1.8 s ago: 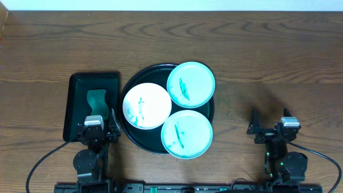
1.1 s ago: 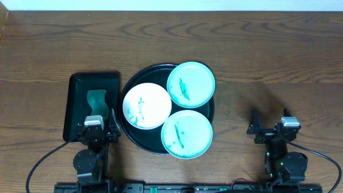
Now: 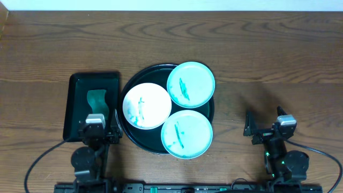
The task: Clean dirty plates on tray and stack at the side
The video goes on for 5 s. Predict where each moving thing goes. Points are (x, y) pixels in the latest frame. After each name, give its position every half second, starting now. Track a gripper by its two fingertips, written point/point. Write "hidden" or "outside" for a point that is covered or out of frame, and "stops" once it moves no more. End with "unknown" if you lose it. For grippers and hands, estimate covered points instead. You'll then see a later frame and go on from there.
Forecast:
robot's left gripper: (94, 110)/(116, 110) (91, 99)/(115, 101) (101, 91)/(121, 90) (99, 90)/(119, 89) (78, 97)/(100, 91) (78, 100)/(99, 94) (78, 100)/(99, 94) (78, 100)/(99, 94) (78, 100)/(99, 94) (79, 100)/(99, 95) (78, 94)/(96, 89)
robot's right gripper: (248, 109)/(277, 106) (248, 86)/(277, 84) (229, 69)/(251, 66) (181, 80)/(202, 77) (168, 94)/(175, 93) (169, 102)/(176, 101) (170, 100)/(177, 99) (167, 101)/(173, 100) (167, 107)/(173, 106) (168, 104)/(168, 104) (166, 102)/(166, 102)

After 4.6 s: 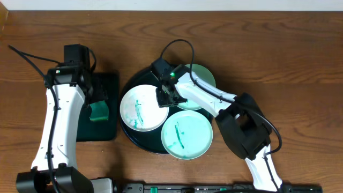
green sponge: (98, 105) (98, 105) (98, 106) (98, 106) (98, 106) (102, 106) (112, 104) (121, 103) (133, 104) (143, 109) (138, 110)
robot's left gripper: (79, 99)/(99, 94) (81, 94)/(98, 90) (95, 106)/(106, 104) (97, 107)/(104, 105) (95, 104)/(104, 102) (97, 106)/(101, 105) (98, 108)/(99, 107) (108, 95)/(110, 95) (131, 107)/(133, 107) (153, 109)/(154, 109) (135, 111)/(136, 110)

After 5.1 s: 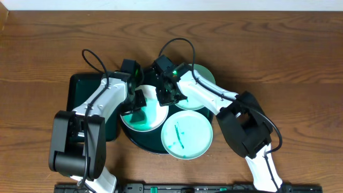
white plate: (144, 108) (145, 105) (144, 106) (144, 106) (144, 106) (145, 106) (146, 105) (152, 93) (159, 74) (161, 74) (163, 75)
green sponge: (137, 109) (146, 101) (113, 99) (100, 110) (95, 116) stops
robot's left gripper: (134, 109)/(136, 109) (148, 98)/(149, 98) (113, 96)/(115, 96) (91, 105)/(92, 105) (87, 118)/(103, 112) (84, 111)/(104, 104) (72, 101)/(94, 92) (74, 100)/(96, 92) (76, 99)/(97, 91) stops
robot's right gripper: (166, 101)/(166, 101) (167, 101)/(167, 101) (167, 101)/(167, 101) (167, 101)/(167, 101) (167, 101)/(167, 101) (166, 101)/(166, 101) (166, 101)/(166, 101) (175, 82)/(175, 82) (172, 73)/(172, 73) (171, 70)/(171, 70) (173, 70)/(173, 70)

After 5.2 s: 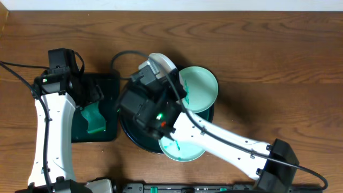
white plate: (163, 77) (168, 81) (213, 76) (252, 73) (249, 84) (247, 94) stops
mint green plate: (194, 90) (194, 90) (194, 90) (194, 90) (194, 90) (194, 90) (194, 90) (193, 89) (180, 90) (157, 95) (157, 97)
robot's right gripper: (176, 71)/(176, 71) (185, 71)/(185, 71) (248, 56)/(248, 56) (273, 83)/(273, 83) (268, 98)/(272, 99) (241, 79)/(252, 81) (214, 79)/(223, 78) (215, 83)/(216, 82) (200, 77)/(200, 77) (178, 81)/(178, 81) (178, 91)/(178, 91)

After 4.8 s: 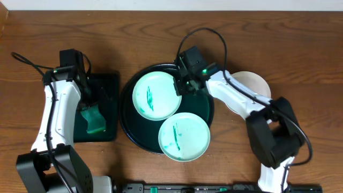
green sponge: (94, 118) (94, 118) (95, 118) (96, 118) (95, 118) (95, 118) (95, 118) (95, 117) (100, 107) (124, 89) (143, 100)
robot's left gripper: (83, 105)/(102, 97) (85, 109)/(102, 103) (88, 116)/(98, 112) (94, 116)/(96, 115) (91, 110)/(92, 110) (82, 110)/(98, 105) (94, 116)/(96, 115) (94, 114)/(95, 114) (95, 104)/(96, 104) (128, 87)/(129, 87) (145, 99)/(146, 99)

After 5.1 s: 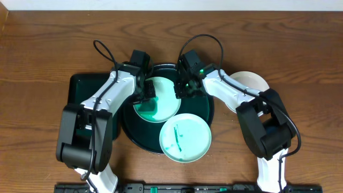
mint green plate: (157, 100) (158, 99) (157, 100) (157, 100) (157, 99) (157, 100) (161, 95) (165, 82) (170, 74) (168, 79) (165, 87)
green sponge: (146, 102) (158, 96) (146, 100) (153, 101) (145, 97) (124, 93) (98, 98) (92, 99) stops
robot's left gripper: (146, 99)/(147, 99) (158, 93)/(159, 93) (145, 99)/(146, 99) (159, 95)/(160, 95) (143, 95)/(144, 95) (125, 88)/(126, 88) (90, 94)/(91, 94) stops
robot's right gripper: (178, 92)/(178, 92) (179, 92)/(179, 92) (178, 92)/(178, 92) (178, 92)/(178, 92) (178, 92)/(178, 92) (178, 92)/(178, 92) (182, 86)/(182, 86) (183, 74)/(183, 74) (180, 69)/(180, 69) (178, 76)/(178, 76) (207, 62)/(207, 62)

